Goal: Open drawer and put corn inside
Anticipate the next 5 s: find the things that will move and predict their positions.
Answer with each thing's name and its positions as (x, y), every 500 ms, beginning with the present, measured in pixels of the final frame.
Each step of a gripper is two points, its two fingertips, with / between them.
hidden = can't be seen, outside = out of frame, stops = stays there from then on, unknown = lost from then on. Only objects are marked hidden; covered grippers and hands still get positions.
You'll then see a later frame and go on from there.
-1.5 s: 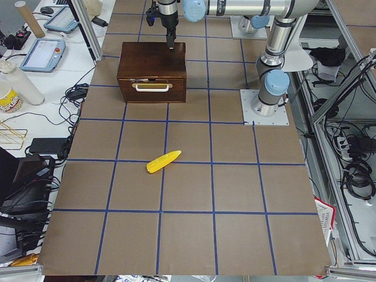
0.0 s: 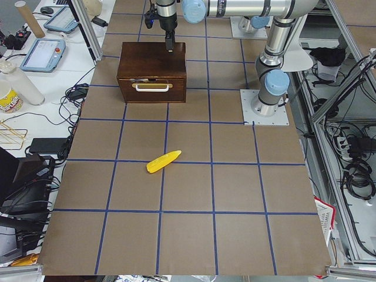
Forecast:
black robot gripper: (170, 52)/(170, 47) (168, 55)/(168, 50) (165, 58)/(165, 53) (161, 68)/(161, 63) (156, 84)/(156, 79) (150, 101)/(150, 95) (148, 104)/(149, 98) (147, 106)/(147, 101) (148, 106)/(148, 102) (147, 108)/(148, 103) (146, 110)/(146, 105)

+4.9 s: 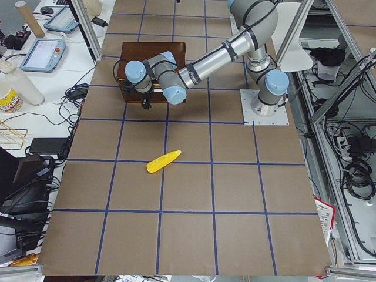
wooden drawer with white handle: (152, 84) (152, 86) (152, 88) (152, 90) (152, 92) (152, 93) (152, 95) stops
black robot gripper: (146, 109)/(146, 105) (145, 113)/(146, 108) (145, 117)/(146, 112) (145, 120)/(146, 116) (145, 123)/(145, 118) (145, 125)/(145, 120) (145, 127)/(145, 122) (145, 129)/(145, 124) (149, 137)/(148, 132) (154, 147)/(153, 141) (160, 157)/(158, 151)

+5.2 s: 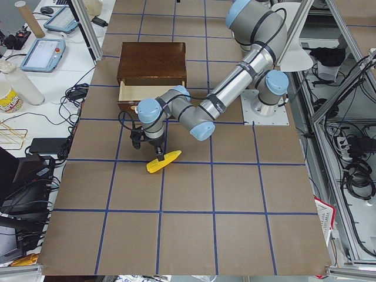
yellow corn cob: (163, 162) (163, 162) (163, 162) (163, 162) (163, 162) (155, 145) (146, 126) (138, 105) (138, 88) (142, 91) (147, 93)
black robot gripper: (162, 161)/(159, 154) (165, 163)/(161, 156) (166, 165)/(162, 158) (165, 166)/(161, 159) (164, 167)/(159, 160) (154, 151)/(151, 144) (143, 130)/(141, 124) (135, 109)/(134, 103) (135, 92)/(134, 86) (138, 94)/(138, 89) (142, 97)/(142, 91)

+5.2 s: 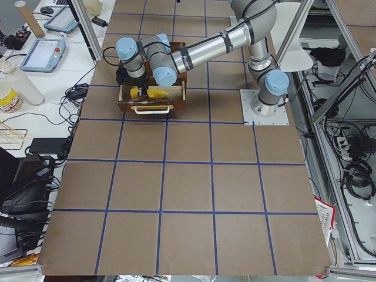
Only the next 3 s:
black robot gripper: (143, 98)/(143, 92) (144, 92)/(144, 86) (144, 86)/(144, 80) (146, 79)/(146, 73) (155, 67)/(155, 62) (164, 56)/(164, 51) (171, 51)/(171, 46)

